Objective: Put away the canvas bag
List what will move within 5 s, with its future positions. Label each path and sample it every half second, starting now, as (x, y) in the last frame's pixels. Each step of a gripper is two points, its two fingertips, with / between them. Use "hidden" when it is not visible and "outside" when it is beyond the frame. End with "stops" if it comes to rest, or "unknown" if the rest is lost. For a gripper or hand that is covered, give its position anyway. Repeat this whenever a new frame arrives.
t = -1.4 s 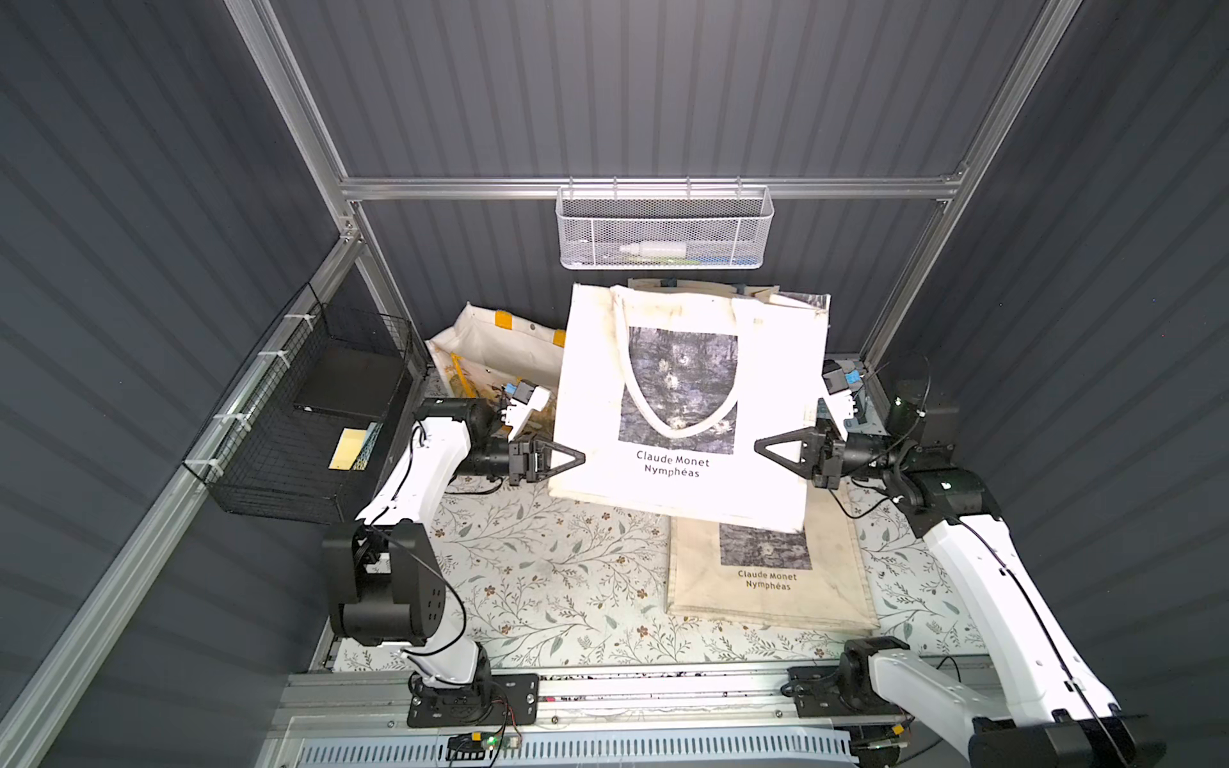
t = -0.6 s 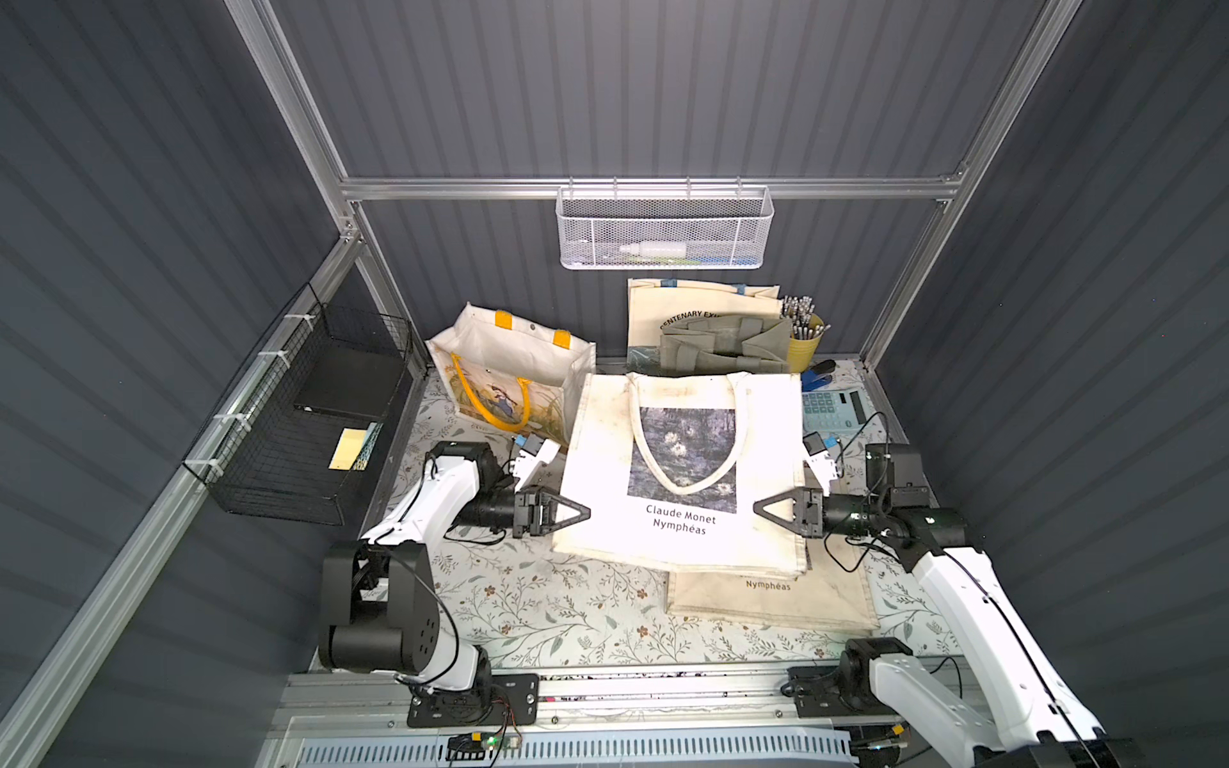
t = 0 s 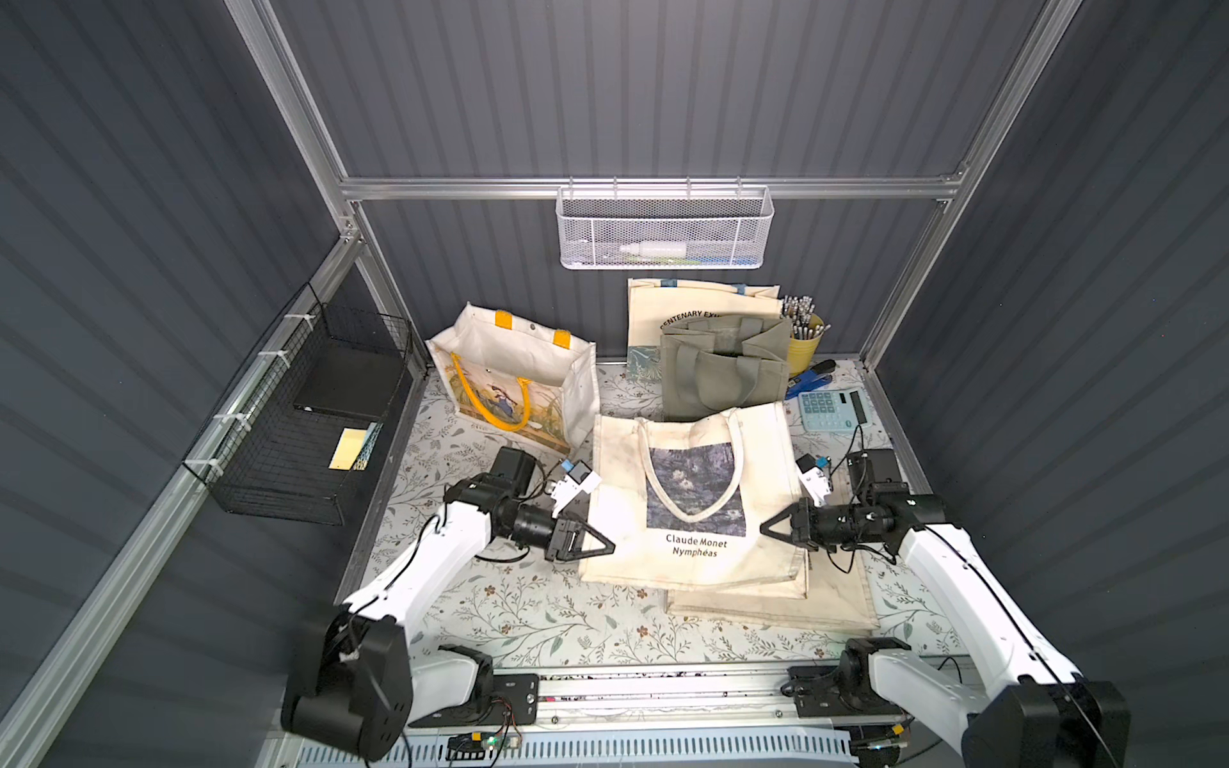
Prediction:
cream Monet print canvas tote: (693, 495) (715, 508) (737, 520) (754, 531) (741, 535) (704, 520) (708, 496) (703, 481) (687, 504) (677, 512) (669, 514)
cream Monet print canvas tote: (768, 547) (772, 557) (776, 566) (781, 575) (785, 579) (784, 579) (771, 558) (751, 516) (751, 516) (746, 516) (737, 515)
robot's left gripper: (610, 548)/(611, 549) (631, 538)/(632, 538) (664, 546)/(666, 547) (677, 575)/(679, 576) (657, 557)/(660, 558) (640, 553)/(642, 554) (654, 518)/(656, 519) (662, 507)/(664, 508) (631, 541)/(633, 542) (617, 557)/(619, 558) (609, 557)/(611, 558)
robot's right gripper: (765, 529)/(766, 529) (779, 530)/(780, 530) (801, 543)/(803, 544) (840, 523)/(863, 534) (834, 522)/(859, 535) (793, 552)/(817, 564) (779, 522)/(801, 538) (764, 478)/(782, 495) (764, 500)/(779, 511) (741, 528)/(755, 536) (734, 528)/(746, 534)

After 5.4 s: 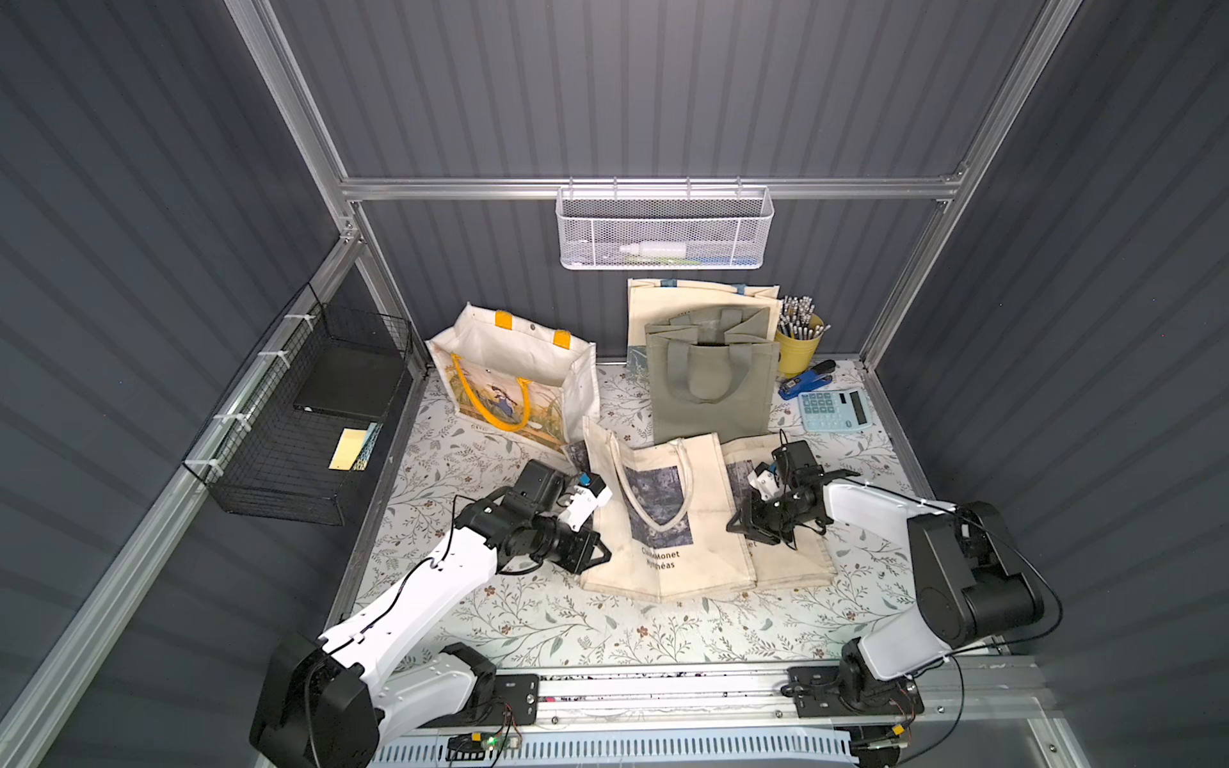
cream Monet print canvas tote: (664, 515) (663, 515) (670, 495) (713, 504) (734, 515) (736, 519) (739, 520) (739, 524) (739, 524) (744, 525) (769, 525)
cream Monet print canvas tote: (732, 515) (726, 511) (726, 511) (726, 511) (726, 513) (726, 515) (726, 516) (730, 522) (730, 522) (734, 523) (759, 524)
robot's left gripper: (607, 557)/(609, 558) (609, 558)/(611, 559) (616, 538)/(618, 539) (663, 553)/(665, 555) (663, 569)/(665, 570) (633, 629)/(645, 635) (633, 580)/(654, 598) (614, 518)/(640, 527) (605, 523)/(623, 527) (629, 532)/(646, 537) (652, 528)/(669, 536)
robot's right gripper: (727, 530)/(740, 536) (727, 530)/(729, 531) (743, 498)/(744, 499) (807, 512)/(808, 513) (816, 530)/(818, 531) (828, 525)/(830, 526) (823, 517)/(837, 524) (749, 474)/(768, 476) (715, 504)/(733, 504) (729, 499)/(748, 498) (736, 489)/(756, 489)

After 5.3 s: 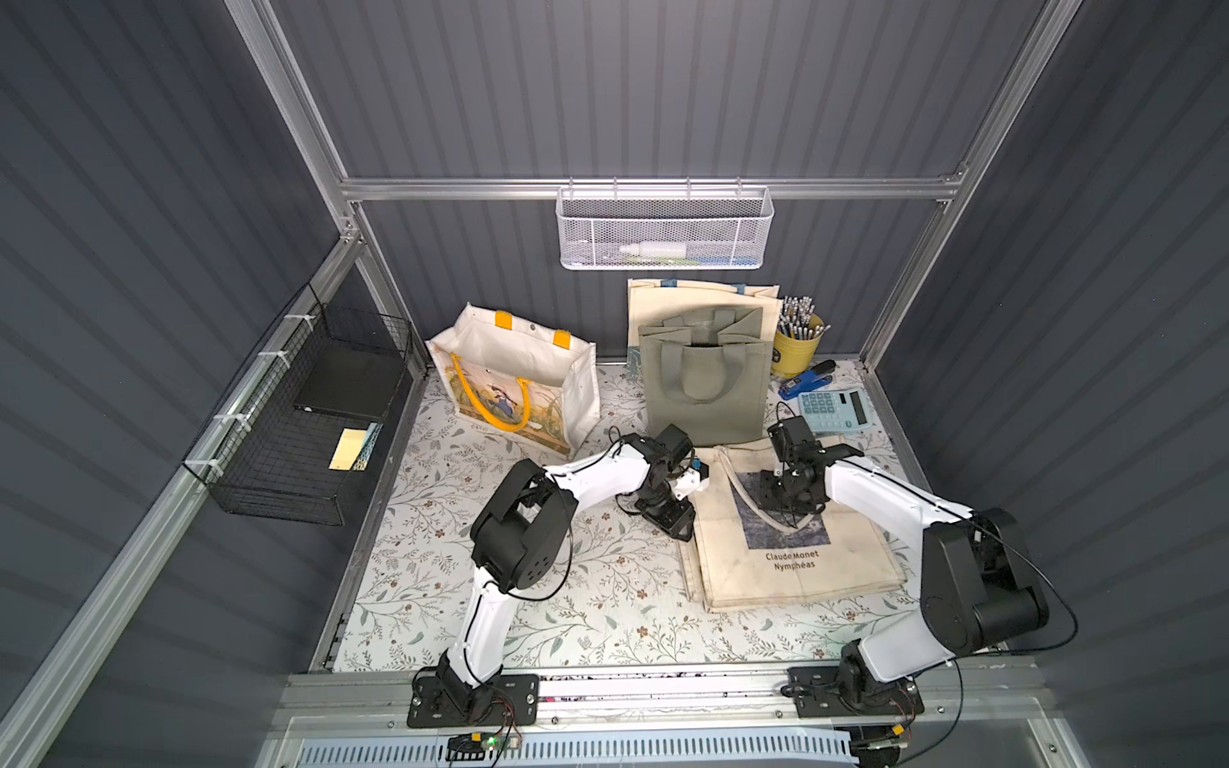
cream Monet print canvas tote: (787, 524) (823, 511) (846, 507) stops
cream Monet print canvas tote: (778, 524) (813, 513) (837, 509) stops
robot's left gripper: (673, 528)/(689, 539) (707, 514)/(723, 524) (739, 507)/(756, 516) (739, 511)/(756, 520) (712, 493)/(732, 510) (630, 402)/(663, 415) (630, 369)/(658, 381) (643, 361)/(658, 372) (640, 356)/(661, 371) (642, 340)/(662, 354) (660, 350)/(661, 351)
robot's right gripper: (759, 501)/(780, 504) (790, 482)/(811, 490) (800, 481)/(821, 489) (805, 478)/(826, 486) (789, 428)/(813, 433) (754, 360)/(777, 360) (751, 386)/(774, 386) (756, 392)/(779, 391) stops

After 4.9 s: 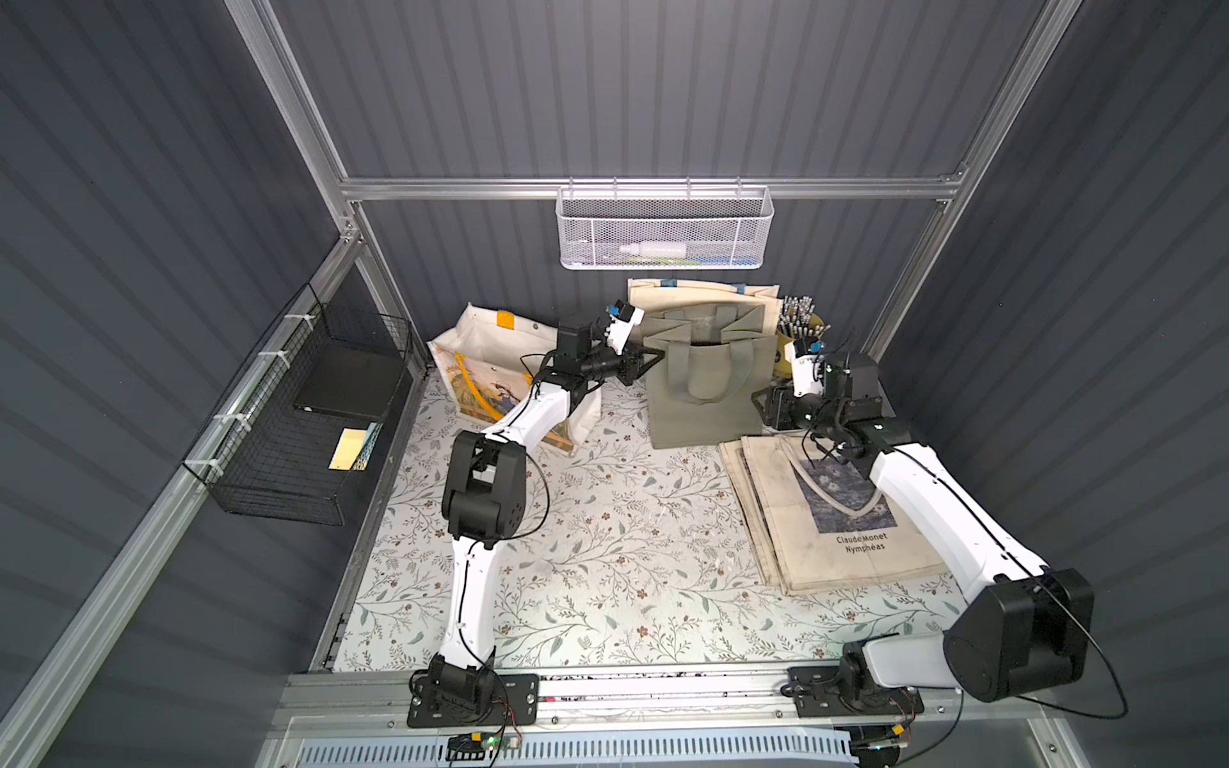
olive green canvas bag: (707, 374) (701, 374) (671, 411) (653, 442) (649, 457) (649, 457) (649, 457) (649, 463) (650, 473) (651, 484) (653, 493)
robot's left gripper: (658, 349)/(662, 352) (654, 352)/(655, 353) (646, 388)/(648, 389) (625, 466)/(627, 467) (597, 479)/(617, 491) (555, 478)/(601, 500) (576, 476)/(619, 500) (611, 478)/(616, 481) (598, 471)/(600, 472) (600, 482)/(601, 484) (598, 482)/(599, 484)
robot's right gripper: (753, 397)/(776, 396) (760, 393)/(784, 392) (765, 382)/(788, 384) (746, 385)/(767, 386) (681, 375)/(701, 369) (659, 380)/(679, 371) (659, 380)/(679, 372) (659, 381)/(678, 372) (701, 406)/(718, 392) (690, 455)/(700, 424) (670, 480)/(679, 421)

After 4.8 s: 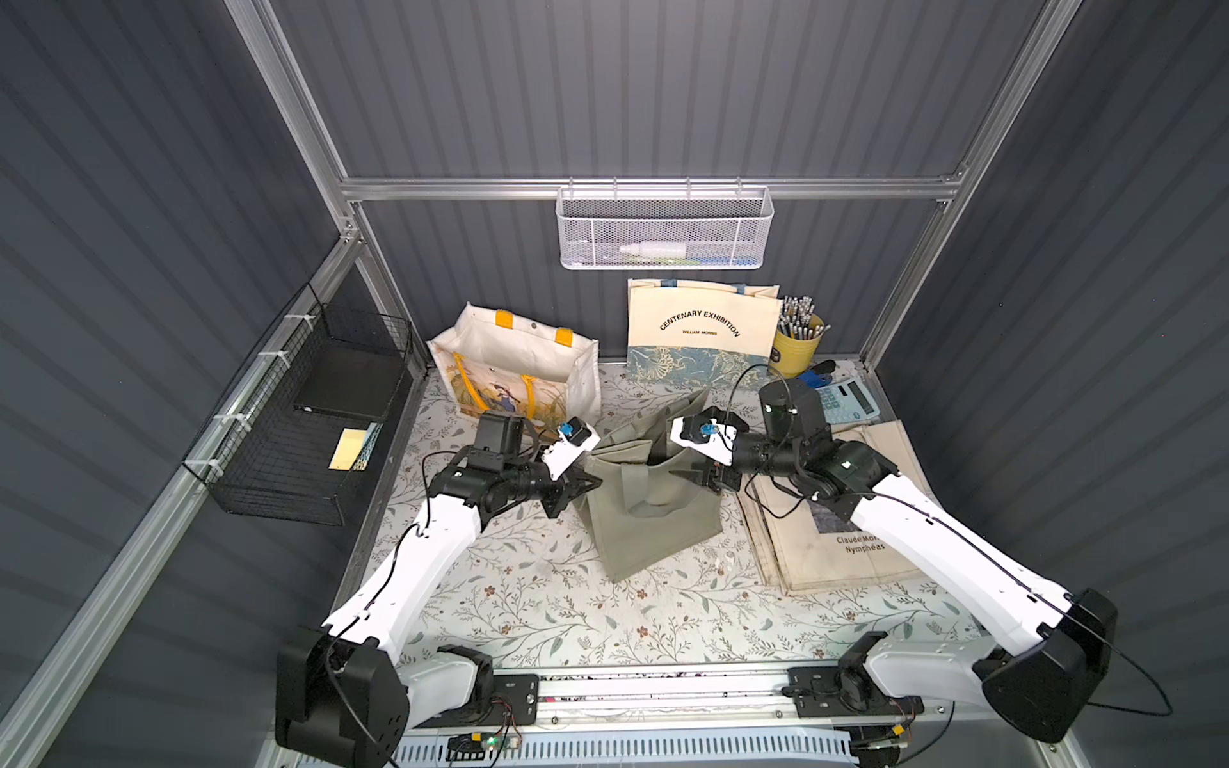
olive green canvas bag: (651, 488) (656, 502) (655, 513) (657, 519) (656, 520) (646, 515) (645, 515) (645, 511) (642, 506) (644, 503) (651, 495)
robot's left gripper: (599, 480)/(600, 482) (607, 486)/(608, 488) (608, 488)/(608, 490) (607, 491)/(607, 494) (612, 432)/(628, 491) (640, 433)/(652, 488) (641, 445)/(651, 490) (645, 462)/(647, 468) (624, 453)/(625, 458) (625, 453)/(626, 459) (629, 441)/(630, 446)
robot's right gripper: (672, 470)/(681, 427) (665, 476)/(674, 417) (668, 475)/(671, 416) (674, 461)/(674, 454) (673, 464)/(673, 462) (666, 463)/(666, 460) (667, 465)/(667, 463) (670, 469)/(671, 457) (706, 461)/(714, 432) (719, 466)/(733, 423) (713, 475)/(717, 445)

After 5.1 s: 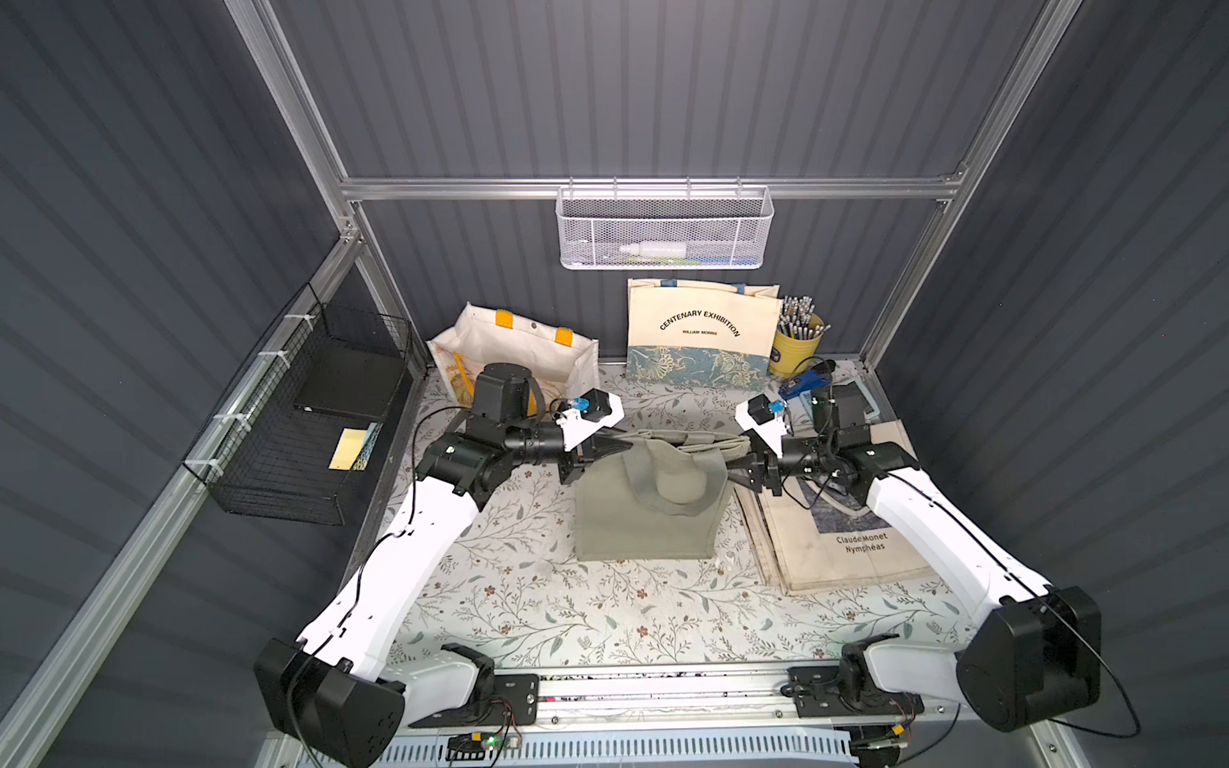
olive green canvas bag: (653, 493) (656, 485) (650, 474) (647, 462) (647, 449) (654, 439) (658, 436) (664, 434) (668, 430) stops
robot's left gripper: (629, 438)/(630, 443) (624, 422)/(625, 427) (614, 403)/(615, 407) (615, 389)/(617, 394) (616, 383)/(618, 388) (616, 376)/(618, 381) (609, 356)/(621, 387) (602, 368)/(623, 415) (586, 407)/(608, 450) (592, 426)/(606, 468) (606, 461)/(606, 464)
robot's right gripper: (713, 470)/(715, 454) (711, 484)/(711, 464) (708, 493)/(707, 481) (692, 517)/(693, 488) (682, 504)/(694, 467) (683, 488)/(685, 479) (692, 493)/(693, 491) (703, 497)/(704, 494) (708, 488)/(708, 485) stops

